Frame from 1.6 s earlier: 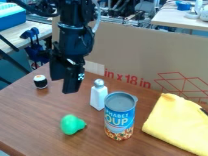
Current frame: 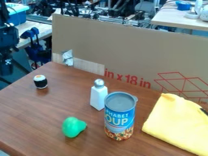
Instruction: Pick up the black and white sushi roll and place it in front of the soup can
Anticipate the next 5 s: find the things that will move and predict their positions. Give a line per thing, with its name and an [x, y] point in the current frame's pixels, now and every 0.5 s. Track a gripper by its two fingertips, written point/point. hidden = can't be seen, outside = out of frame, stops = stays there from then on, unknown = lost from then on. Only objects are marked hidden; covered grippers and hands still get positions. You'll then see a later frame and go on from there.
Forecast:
black and white sushi roll: [41, 82] [41, 82] [41, 82] [40, 82] [41, 84] [43, 86] [53, 81] [66, 89] [80, 114] [95, 140] [106, 155]
green toy pear: [73, 127] [72, 123] [72, 120] [72, 123] [73, 124] [72, 119] [72, 122] [72, 125] [72, 125] [72, 123] [71, 122]
black robot gripper: [0, 67]/[6, 75] [12, 69]/[22, 76] [28, 71]/[37, 77] [36, 77]/[46, 83] [37, 84]/[47, 89] [38, 88]/[46, 92] [48, 83]/[55, 88] [61, 92]/[68, 98] [75, 117]/[82, 120] [89, 141]/[97, 142] [97, 155]/[106, 155]

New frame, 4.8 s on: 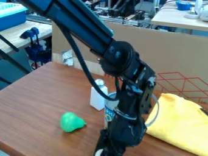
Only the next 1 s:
black and white sushi roll: [103, 155] [109, 155] hidden
black robot gripper: [97, 155]/[106, 155] outside [109, 131]/[116, 155]

